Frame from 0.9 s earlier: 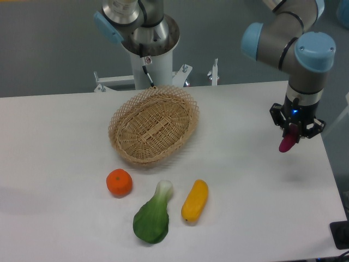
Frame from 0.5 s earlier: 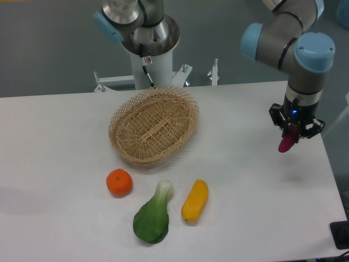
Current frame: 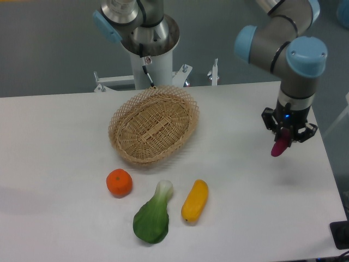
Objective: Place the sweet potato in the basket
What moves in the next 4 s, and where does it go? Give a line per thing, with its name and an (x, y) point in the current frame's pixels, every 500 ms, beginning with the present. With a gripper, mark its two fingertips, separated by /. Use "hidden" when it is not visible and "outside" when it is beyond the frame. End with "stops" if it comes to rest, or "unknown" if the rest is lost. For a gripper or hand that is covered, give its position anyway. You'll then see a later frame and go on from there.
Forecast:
purple sweet potato: (281, 142) (240, 150) (198, 138) (155, 127) (152, 133) stops
gripper: (289, 143)/(278, 139) (248, 151)/(238, 146) (193, 142)/(186, 135) (158, 132)/(151, 124) (148, 135)/(135, 114) (175, 146)/(157, 126) (232, 148)/(207, 131) (278, 146)/(251, 130) (292, 145)/(265, 129)

